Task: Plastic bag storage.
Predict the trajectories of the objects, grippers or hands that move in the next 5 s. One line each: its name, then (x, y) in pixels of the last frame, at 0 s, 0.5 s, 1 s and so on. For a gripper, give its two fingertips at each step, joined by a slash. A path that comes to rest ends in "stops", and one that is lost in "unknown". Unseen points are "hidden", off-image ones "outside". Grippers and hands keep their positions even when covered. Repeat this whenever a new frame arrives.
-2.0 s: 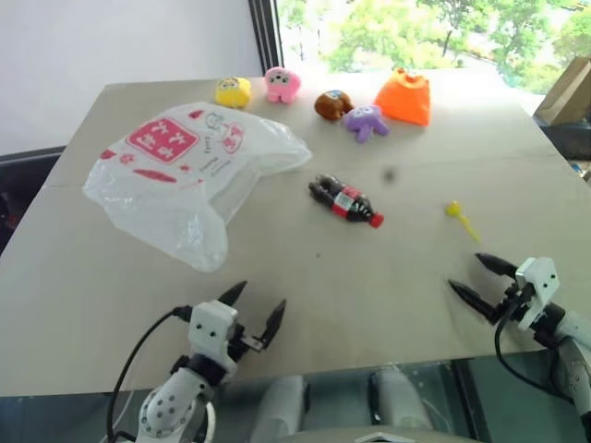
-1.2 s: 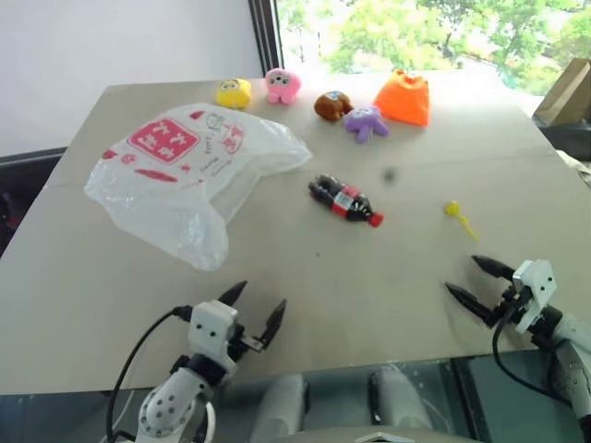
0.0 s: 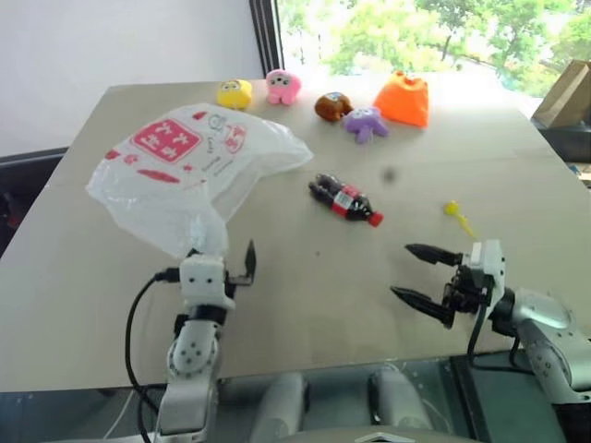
white plastic bag with red print: (189, 174) (184, 169) (180, 169) (173, 160) (166, 151) (172, 160) (169, 167) stops
small cola bottle: (344, 199) (342, 198) (340, 197) (343, 178) (346, 160) (350, 159) (344, 161) (344, 161) (344, 160) (340, 167) (329, 184)
yellow plastic spoon: (460, 218) hidden (458, 216) (452, 213) (447, 209) hidden hidden hidden hidden hidden hidden
left gripper: (198, 238)/(251, 240) (207, 225)/(211, 223) (196, 236)/(200, 235) (218, 197)/(223, 197) (240, 159)/(245, 158) (223, 202)/(228, 201) (189, 225)/(193, 224) (187, 225)/(191, 224) (191, 221)/(194, 220) (198, 222)/(202, 221) (201, 225)/(205, 224)
right gripper: (390, 287)/(404, 246) (369, 235)/(394, 203) (322, 206)/(342, 184) (343, 205)/(360, 187) (363, 205)/(379, 190) (316, 147)/(340, 139) (319, 154)/(340, 141) (319, 156)/(339, 141) (312, 152)/(335, 141) (314, 158)/(337, 149) (319, 175)/(337, 164)

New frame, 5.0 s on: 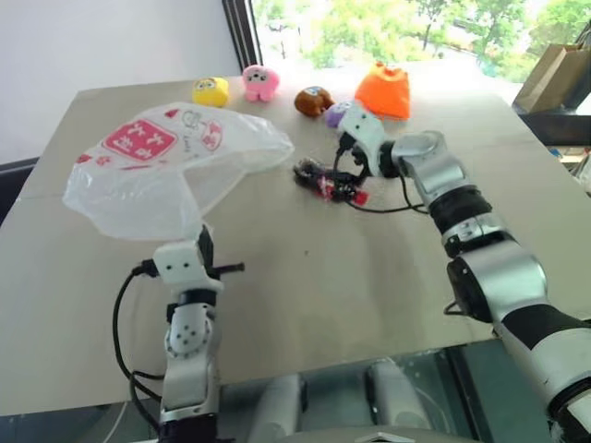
white plastic bag with red print: (168, 166) (166, 167) (179, 159) (264, 175) (257, 177) (242, 162) (253, 139) (261, 158) (264, 157) (270, 159) (273, 162)
small cola bottle: (329, 184) (325, 185) (351, 163) (385, 170) (319, 212) (325, 146) (342, 117) (303, 176) (286, 140) (269, 126) hidden
left gripper: (201, 225)/(205, 224) (204, 224)/(208, 223) (214, 200)/(219, 199) (355, 208)/(359, 209) (322, 224)/(326, 226) (244, 208)/(248, 208) (208, 208)/(213, 207) (224, 205)/(229, 205) (238, 215)/(244, 216) (240, 211)/(245, 211) (244, 210)/(248, 210)
right gripper: (319, 175)/(337, 164) (313, 187)/(330, 174) (342, 168)/(356, 151) (371, 174)/(383, 155) (306, 216)/(313, 198) (312, 148)/(326, 131) (328, 121)/(347, 105) (287, 182)/(306, 164) (276, 150)/(302, 135) (315, 190)/(340, 175) (432, 231)/(458, 209)

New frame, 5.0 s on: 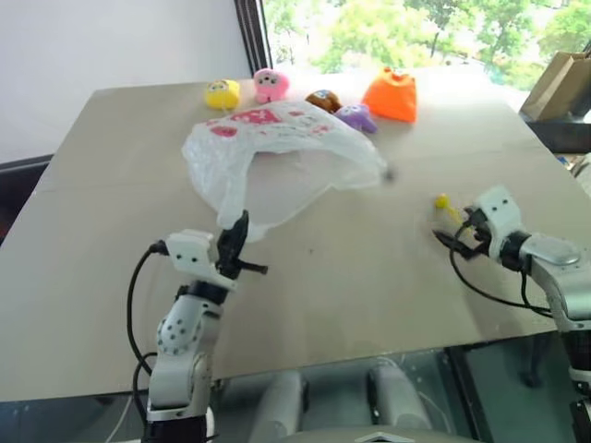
white plastic bag with red print: (273, 162) (273, 163) (274, 162) (270, 161) (270, 162) (270, 162) (268, 162) (271, 160) (307, 74) (303, 91) (303, 113)
yellow plastic spoon: (451, 211) (451, 213) (382, 215) (307, 166) hidden hidden hidden hidden hidden hidden hidden
left gripper: (244, 210)/(248, 210) (245, 214)/(249, 214) (248, 215)/(252, 215) (253, 215)/(259, 215) (246, 219)/(251, 219) (246, 216)/(250, 216) (243, 217)/(248, 217) (240, 209)/(245, 209) (198, 0)/(203, 0) (195, 81)/(220, 91) (196, 186)/(232, 201)
right gripper: (432, 231)/(458, 209) (452, 226)/(455, 222) (388, 225)/(391, 221) (316, 185)/(322, 178) (344, 223)/(355, 205) (365, 176)/(373, 166) (370, 162)/(376, 158) (380, 155)/(383, 150) (438, 0)/(442, 0) (428, 86)/(440, 80) (425, 198)/(441, 179)

